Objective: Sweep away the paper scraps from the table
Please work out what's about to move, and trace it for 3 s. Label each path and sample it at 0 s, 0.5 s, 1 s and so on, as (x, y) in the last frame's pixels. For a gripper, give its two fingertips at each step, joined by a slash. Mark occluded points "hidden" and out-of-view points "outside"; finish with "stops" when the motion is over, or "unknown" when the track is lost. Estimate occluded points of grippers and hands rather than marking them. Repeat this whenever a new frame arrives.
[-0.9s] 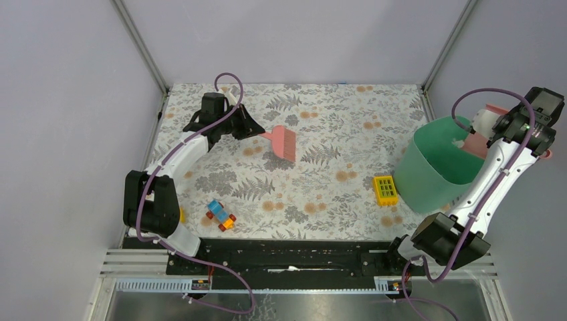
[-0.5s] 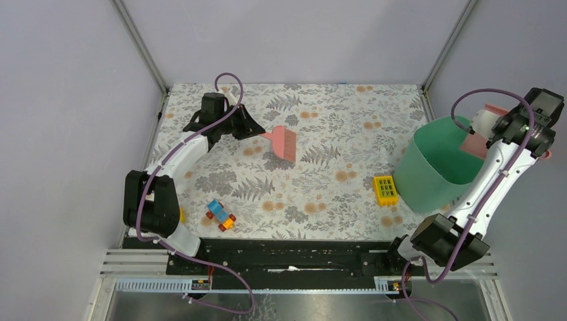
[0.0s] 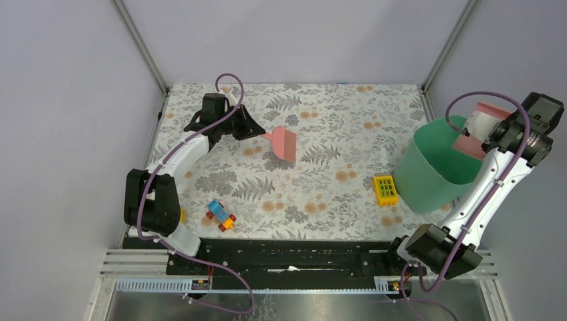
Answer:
pink hand brush: (281, 142) (287, 142) (281, 174) (281, 187) (277, 191) stops
pink dustpan: (484, 132) (427, 84) (333, 169) (324, 192) stops
robot's left gripper: (263, 131)/(264, 131) (267, 130)/(267, 129) (263, 160)/(264, 159) (262, 174)/(264, 172) (245, 183)/(263, 177) (238, 171)/(263, 174) (222, 135)/(249, 134)
robot's right gripper: (531, 156)/(537, 147) (456, 114)/(464, 107) (363, 191)/(365, 185) (354, 205)/(357, 200) (347, 212)/(356, 193) (336, 173)/(352, 154) (320, 152)/(341, 139)

